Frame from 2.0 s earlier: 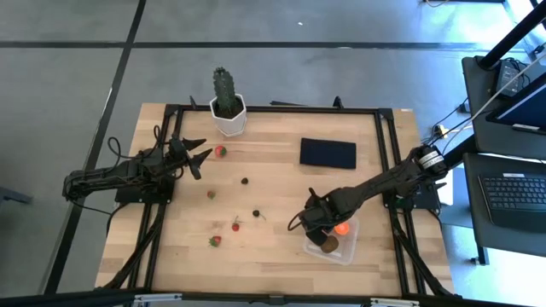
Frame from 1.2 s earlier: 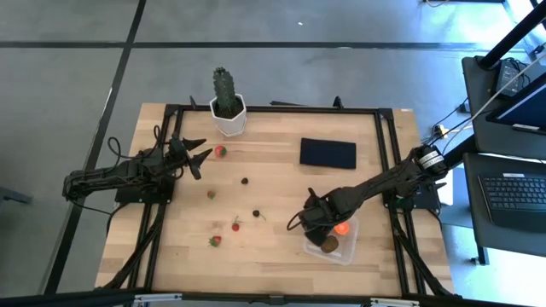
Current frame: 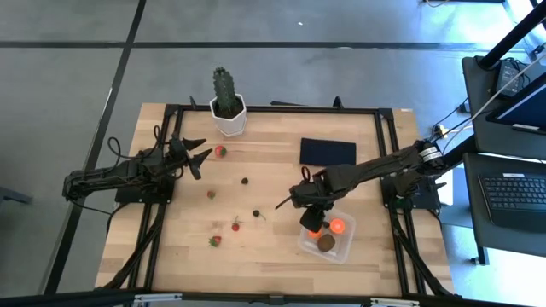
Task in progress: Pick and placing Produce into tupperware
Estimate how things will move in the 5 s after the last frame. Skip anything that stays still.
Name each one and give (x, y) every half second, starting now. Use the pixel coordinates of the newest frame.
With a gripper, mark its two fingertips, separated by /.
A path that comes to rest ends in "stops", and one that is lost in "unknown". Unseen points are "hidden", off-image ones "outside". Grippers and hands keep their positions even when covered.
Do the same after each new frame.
robot's left gripper: (207, 140)/(213, 149) (207, 140)/(213, 149) (207, 140)/(213, 149) (207, 140)/(213, 149) (207, 140)/(213, 149) (207, 140)/(213, 149) (207, 140)/(213, 149) (212, 147)/(215, 156) (213, 146)/(215, 158) (228, 145)/(230, 157) (248, 155)/(249, 167)
robot's right gripper: (314, 217)/(320, 207) (298, 178)/(300, 165) (307, 169)/(310, 157) (326, 165)/(329, 154) (336, 154)/(340, 144) (337, 152)/(342, 142) stops

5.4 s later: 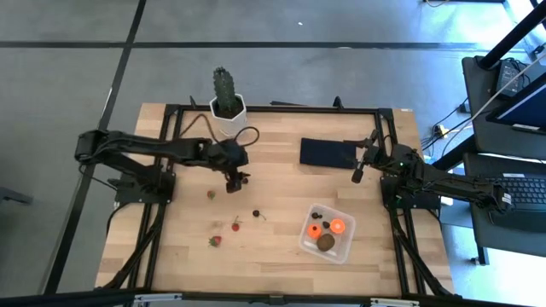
blackberry: (245, 181) hidden hidden hidden hidden hidden hidden hidden hidden hidden (294, 193)
robot's left gripper: (249, 164)/(250, 175) (246, 169)/(249, 178) (243, 172)/(247, 181) (242, 174)/(246, 183) (243, 176)/(247, 185) (245, 177)/(248, 185) (247, 178)/(249, 182) (244, 180)/(246, 186) (243, 182)/(244, 187) (243, 184)/(244, 188) (283, 191)/(281, 195)

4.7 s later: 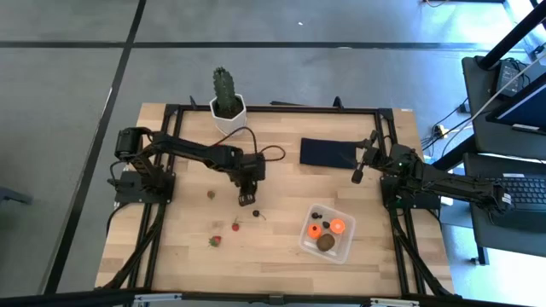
blackberry: hidden (294, 193) (305, 204) (317, 216) (323, 222) stops
robot's left gripper: (255, 189)/(255, 193) (299, 191)/(296, 196) (321, 210)/(318, 215) (328, 221)/(325, 226) (328, 220)/(324, 228) (301, 198)/(299, 206) (266, 202)/(263, 209) (256, 204)/(254, 212) (257, 201)/(255, 215) (259, 204)/(257, 217) (259, 207)/(256, 220)

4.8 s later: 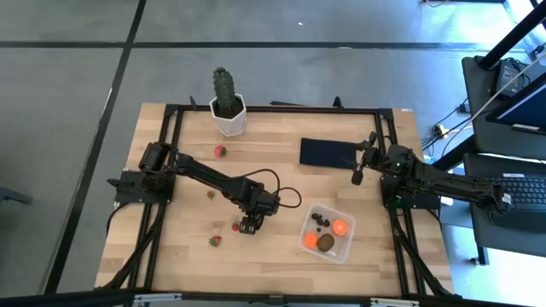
robot's left gripper: (259, 207)/(256, 220) (259, 208)/(256, 219) (258, 210)/(257, 216) (259, 208)/(257, 214) (294, 200)/(292, 206) (321, 207)/(319, 214) (322, 216)/(319, 223) (310, 201)/(308, 207) (272, 189)/(270, 203) (243, 200)/(246, 217) (233, 214)/(242, 229)

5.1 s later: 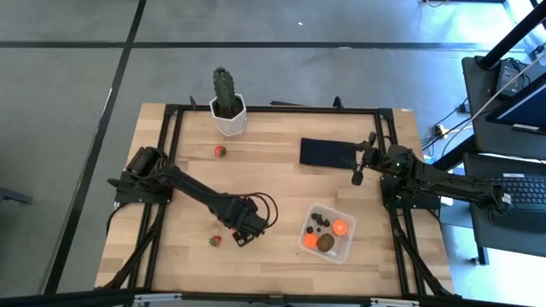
red cherry: (235, 227) hidden hidden hidden hidden hidden hidden (315, 213) (314, 223) stops
robot's left gripper: (232, 214)/(241, 229) (232, 220)/(240, 233) (232, 220)/(239, 232) (233, 221)/(238, 230) (234, 223)/(236, 227) (256, 215)/(257, 220) (310, 200)/(309, 205) (320, 214)/(318, 219) (319, 217)/(316, 225) (300, 205)/(298, 214) (256, 200)/(256, 207)

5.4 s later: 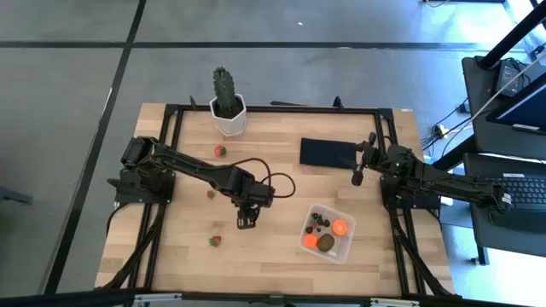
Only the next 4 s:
robot's left gripper: (250, 201)/(251, 211) (234, 191)/(237, 208) (214, 182)/(222, 198) (204, 186)/(217, 197) (207, 190)/(218, 201) (208, 191)/(217, 201) stops

